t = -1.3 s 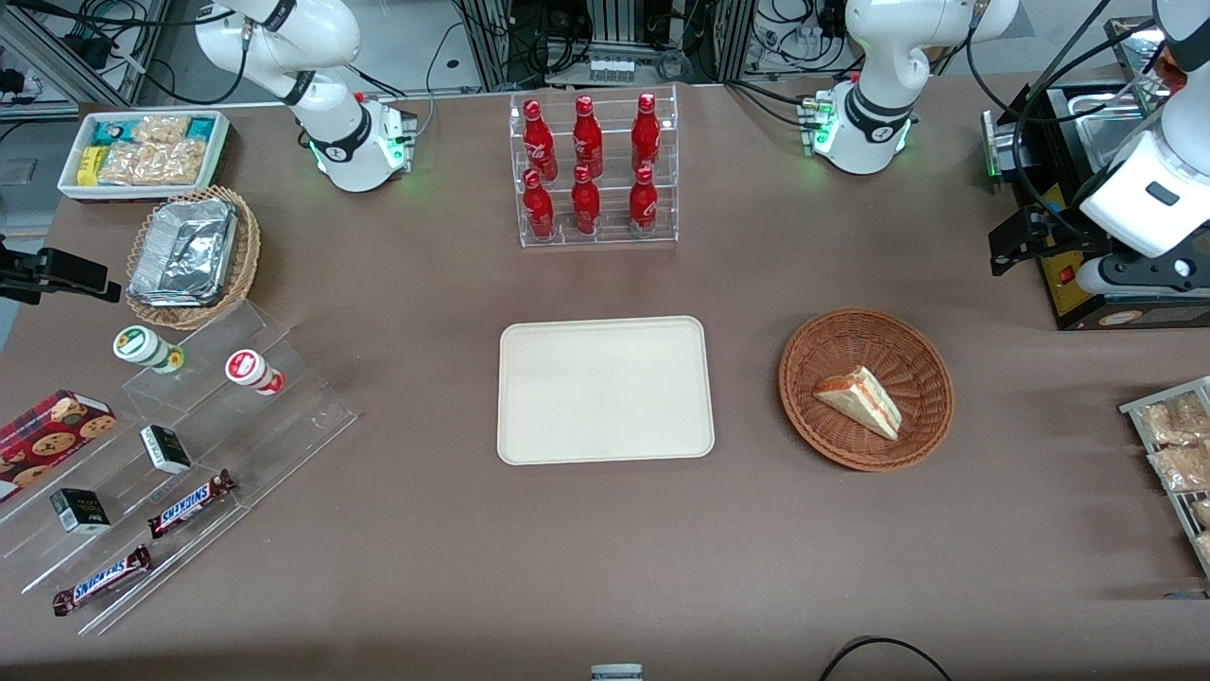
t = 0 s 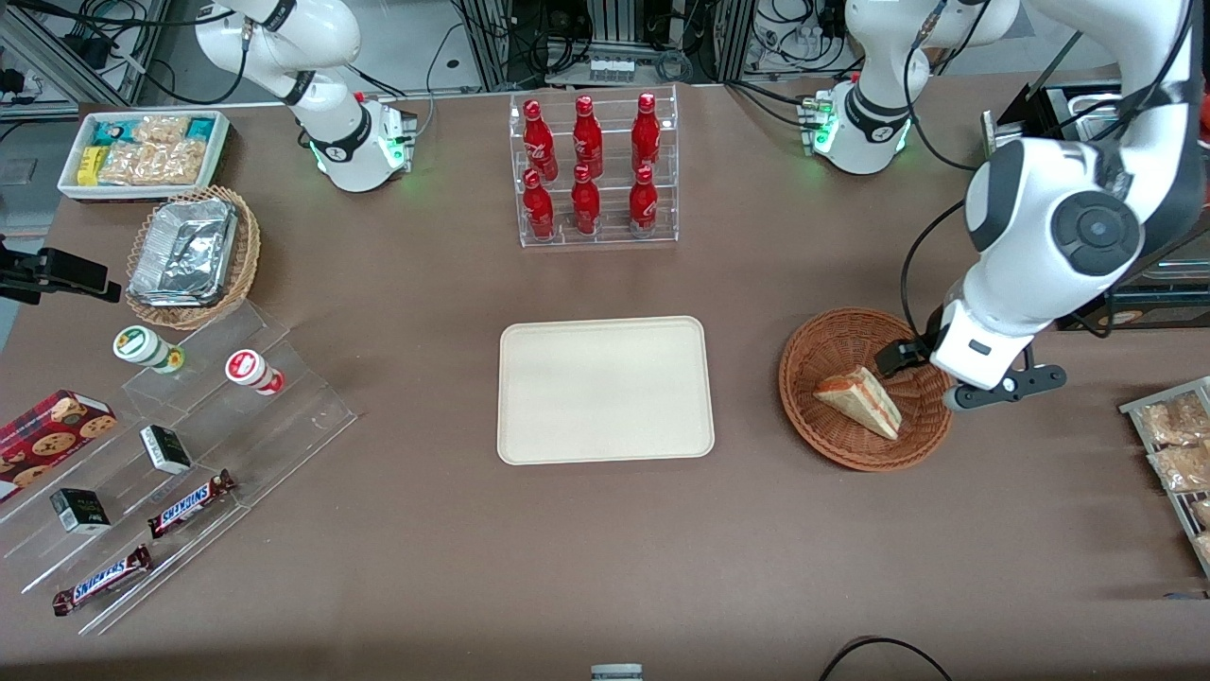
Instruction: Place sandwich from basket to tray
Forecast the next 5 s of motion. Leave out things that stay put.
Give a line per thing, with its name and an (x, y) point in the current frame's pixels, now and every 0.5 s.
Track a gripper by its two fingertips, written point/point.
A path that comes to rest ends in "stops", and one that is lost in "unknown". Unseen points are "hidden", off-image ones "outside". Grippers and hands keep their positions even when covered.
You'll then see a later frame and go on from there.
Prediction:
triangular sandwich: (860, 401) (860, 401) (860, 401) (863, 400) (838, 385) (748, 374) (640, 386) (606, 396) stops
gripper: (888, 372)/(947, 357) (866, 390)/(905, 360) (844, 401)/(877, 368) (847, 398)/(865, 380) (856, 363)/(863, 357) (725, 336)/(734, 333) (625, 349)/(635, 348) (599, 363)/(607, 364) (588, 366)/(614, 367) (590, 359)/(646, 351) (737, 350)/(798, 322)

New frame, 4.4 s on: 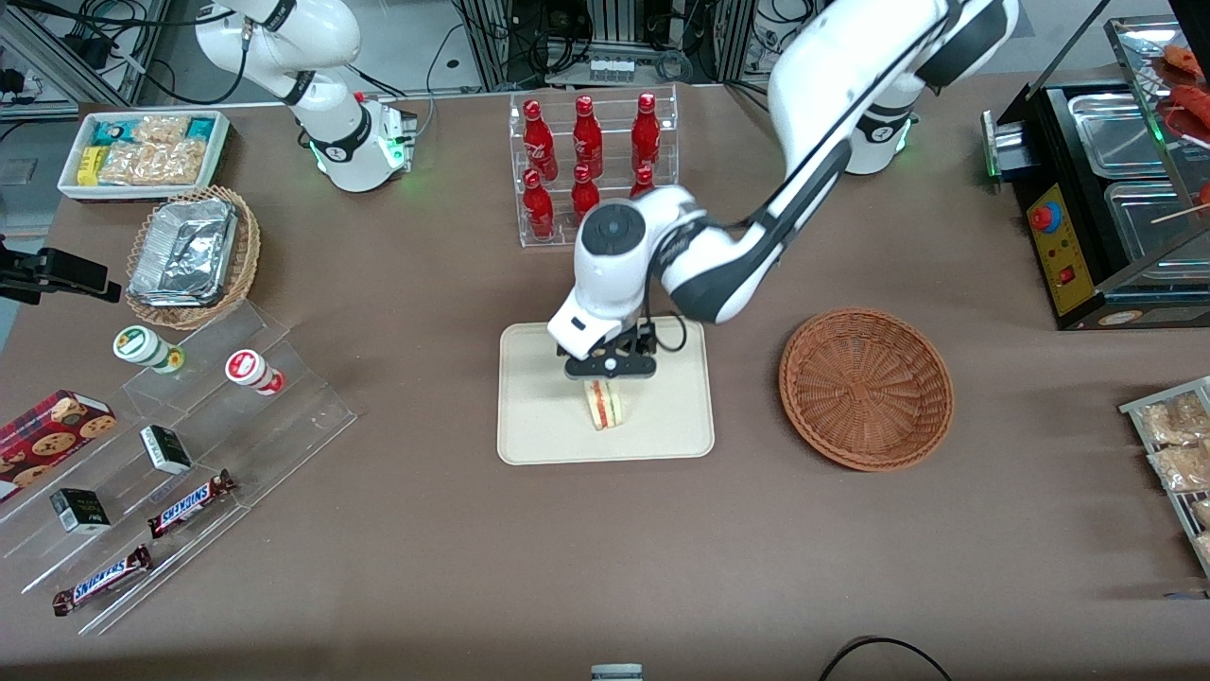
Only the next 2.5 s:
gripper: (579, 362)/(632, 360) (684, 352)/(745, 329) (845, 335)/(912, 308) (935, 284)/(1009, 276) (993, 260)/(1069, 259) (1005, 285)/(1087, 285)

